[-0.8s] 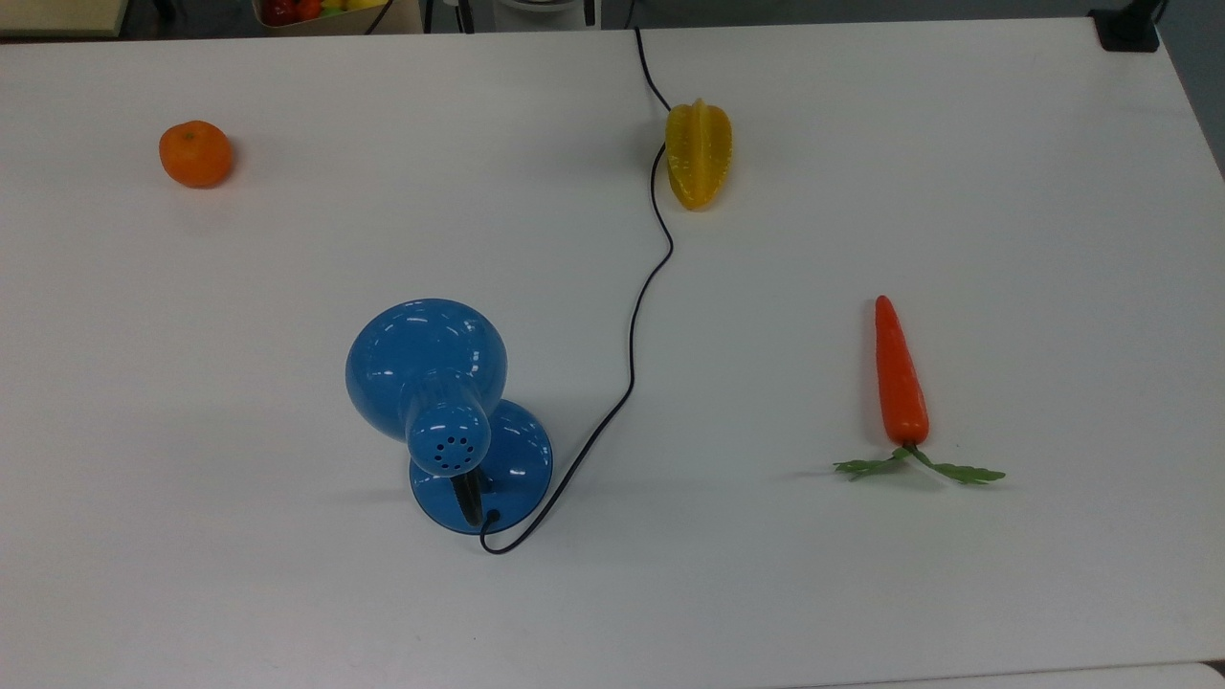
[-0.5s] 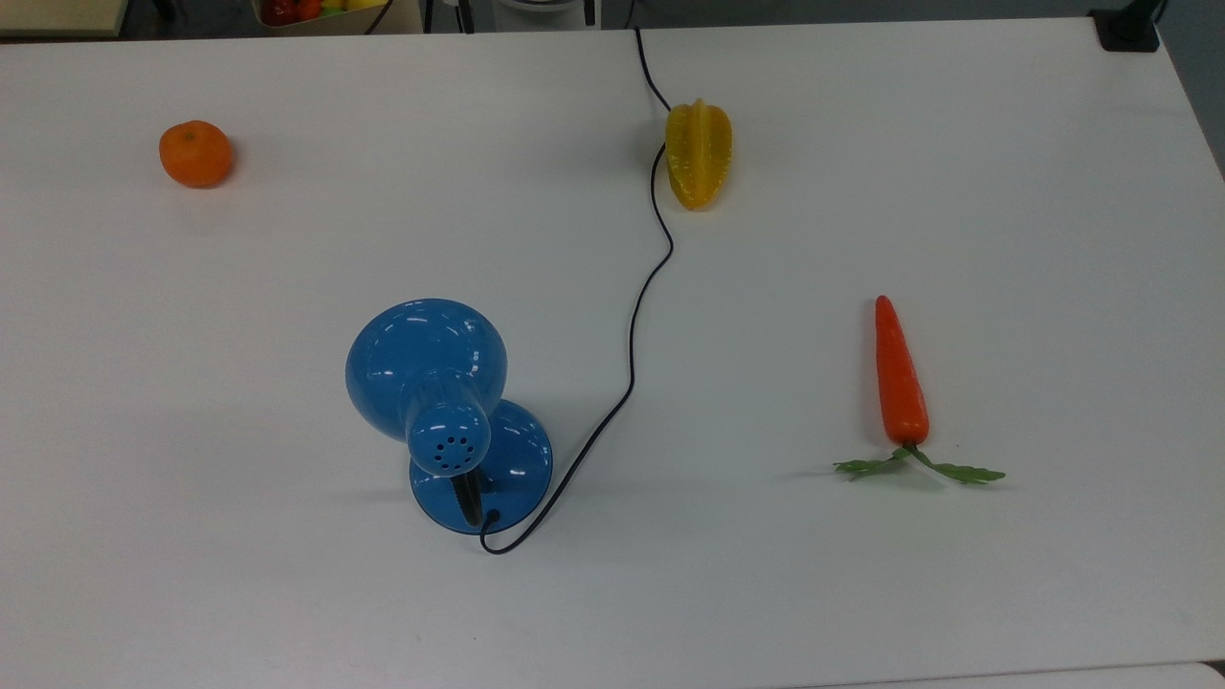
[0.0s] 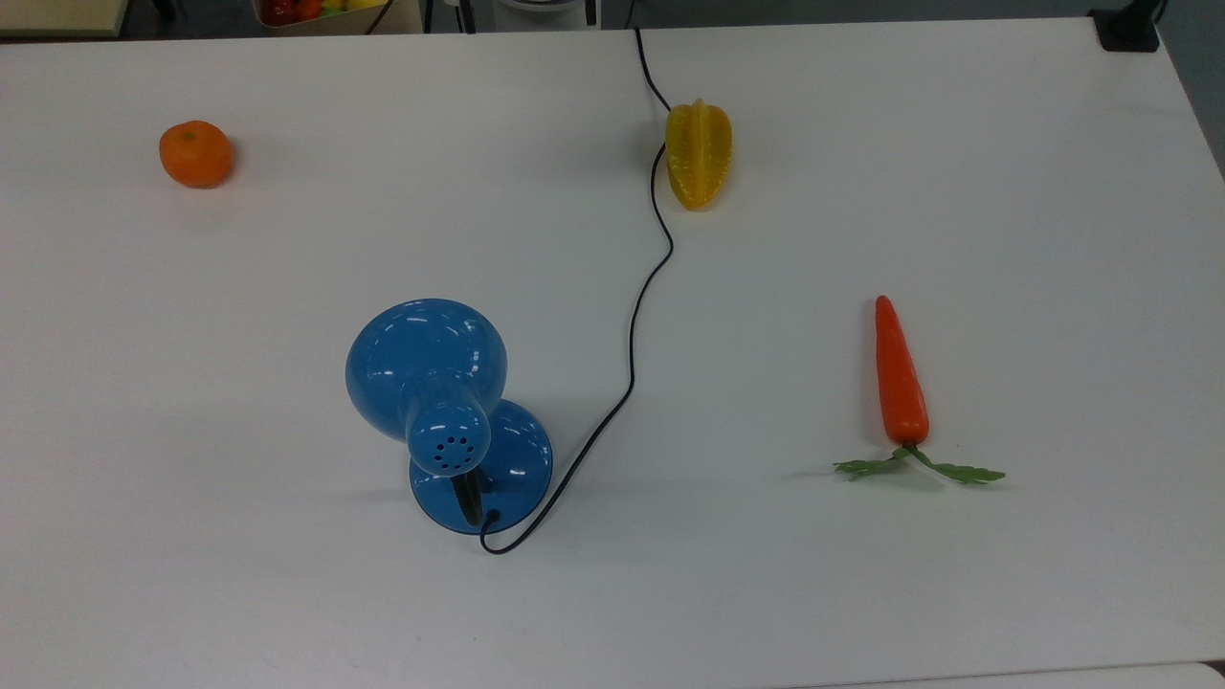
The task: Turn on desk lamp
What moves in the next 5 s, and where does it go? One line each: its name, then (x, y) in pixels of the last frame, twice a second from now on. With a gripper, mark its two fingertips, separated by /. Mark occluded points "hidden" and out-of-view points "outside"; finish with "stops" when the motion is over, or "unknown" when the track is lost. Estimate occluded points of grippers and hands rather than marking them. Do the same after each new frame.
black two-finger robot gripper: (471, 31)/(590, 23) (479, 34)/(590, 25) (527, 42)/(548, 39) (535, 45)/(547, 44) (536, 58)/(545, 58) (515, 122)/(524, 120) (476, 229)/(486, 227) (458, 305)/(467, 305) (459, 351)/(468, 351) (461, 389)/(470, 389) (466, 402)/(476, 402)

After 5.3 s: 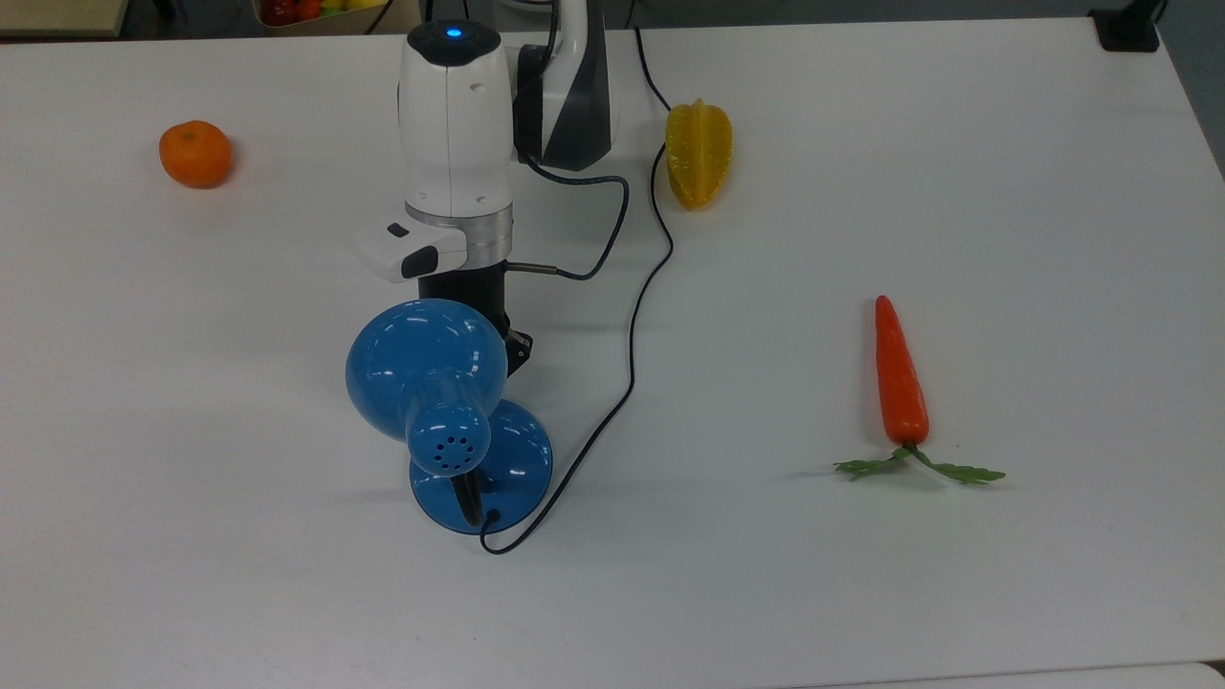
black two-finger robot gripper: (469, 411)/(478, 411) (471, 415)/(480, 415) (473, 417)/(482, 417) (475, 419)/(484, 419) (474, 417)/(484, 417) (467, 388)/(477, 388) (459, 284)/(487, 286) (430, 147)/(530, 153) (445, 27)/(562, 34) outside (461, 19)/(582, 10)

